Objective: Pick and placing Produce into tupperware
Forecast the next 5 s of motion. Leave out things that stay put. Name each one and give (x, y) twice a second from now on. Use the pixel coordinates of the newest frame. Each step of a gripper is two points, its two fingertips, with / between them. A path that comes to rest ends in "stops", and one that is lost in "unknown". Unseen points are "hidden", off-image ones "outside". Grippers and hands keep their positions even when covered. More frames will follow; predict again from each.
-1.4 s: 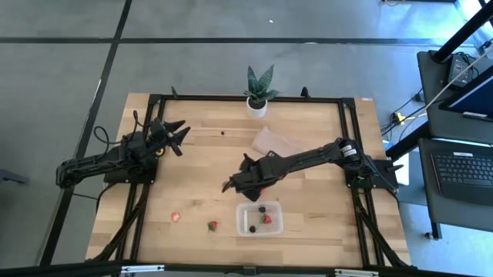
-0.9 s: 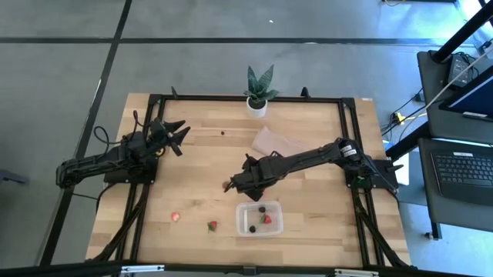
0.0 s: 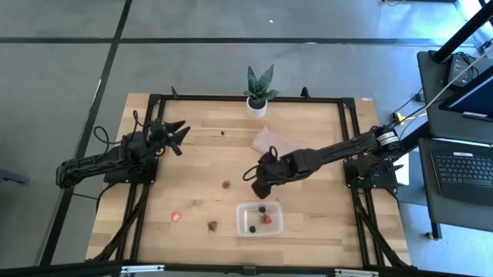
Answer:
robot's right gripper: (259, 184)/(270, 175) (255, 187)/(267, 178) (254, 194)/(265, 185) (253, 196)/(263, 186) (255, 194)/(262, 188) (249, 193)/(256, 186) (258, 219)/(261, 208) (268, 224)/(271, 214) (266, 224)/(269, 214) stops

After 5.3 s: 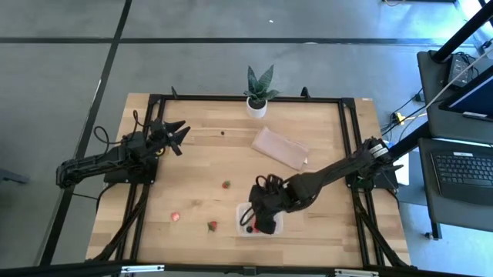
robot's left gripper: (186, 122)/(190, 127) (186, 122)/(190, 127) (186, 122)/(190, 127) (186, 121)/(190, 127) (185, 121)/(190, 127) (188, 123)/(193, 133) (190, 125)/(192, 137) (196, 120)/(199, 131) (199, 115)/(208, 122) (214, 112)/(224, 119) (217, 124)/(227, 130)
robot's right gripper: (256, 216)/(261, 199) (256, 179)/(260, 162) (245, 154)/(250, 139) (264, 138)/(271, 125) (293, 139)/(297, 127) stops

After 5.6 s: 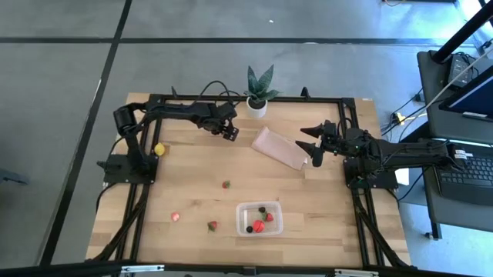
robot's left gripper: (219, 129)/(230, 134) (218, 129)/(229, 133) (219, 131)/(230, 134) (220, 132)/(228, 135) (221, 132)/(227, 134) (221, 132)/(226, 134) (223, 133)/(225, 134) (231, 135)/(233, 136) (252, 160)/(252, 162) (258, 208)/(257, 211) (254, 216)/(254, 219)

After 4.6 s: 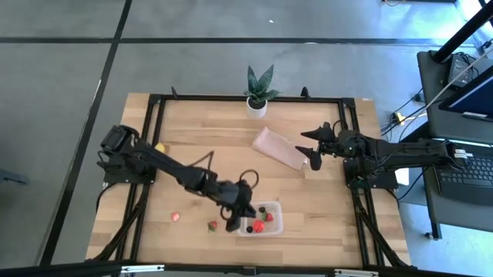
robot's left gripper: (256, 213)/(256, 216) (254, 214)/(255, 218) (255, 212)/(256, 222) (255, 202)/(252, 218) (243, 192)/(239, 209) (222, 175)/(225, 191) (223, 171)/(225, 186) (224, 174)/(226, 186) (225, 177)/(227, 188) (223, 179)/(224, 189) (222, 181)/(223, 188)

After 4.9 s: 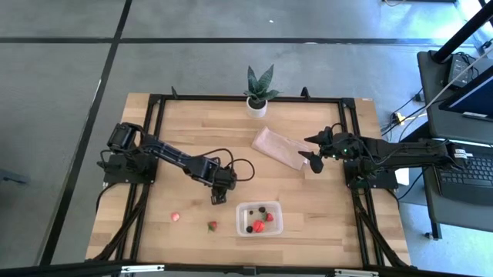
robot's left gripper: (222, 180)/(224, 188) (222, 183)/(223, 187) (223, 183)/(224, 186) (257, 198)/(257, 202) (257, 209)/(257, 214) (254, 212)/(254, 218) (255, 211)/(255, 216) (258, 212)/(258, 216) (261, 206)/(260, 219) (224, 207)/(225, 223) (213, 211)/(217, 224)

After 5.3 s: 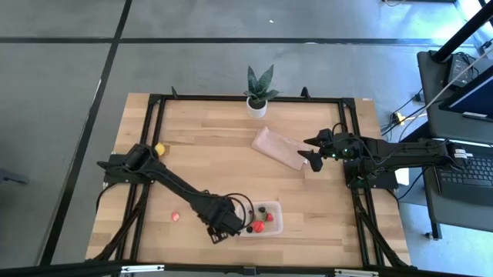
robot's left gripper: (209, 214)/(214, 226) (212, 218)/(218, 229) (211, 219)/(217, 230) (209, 221)/(215, 231) (211, 223)/(214, 228) (220, 217)/(223, 223) (262, 211)/(263, 217) (259, 216)/(260, 222) (259, 215)/(260, 224) (251, 216)/(252, 225) (230, 218)/(230, 233)

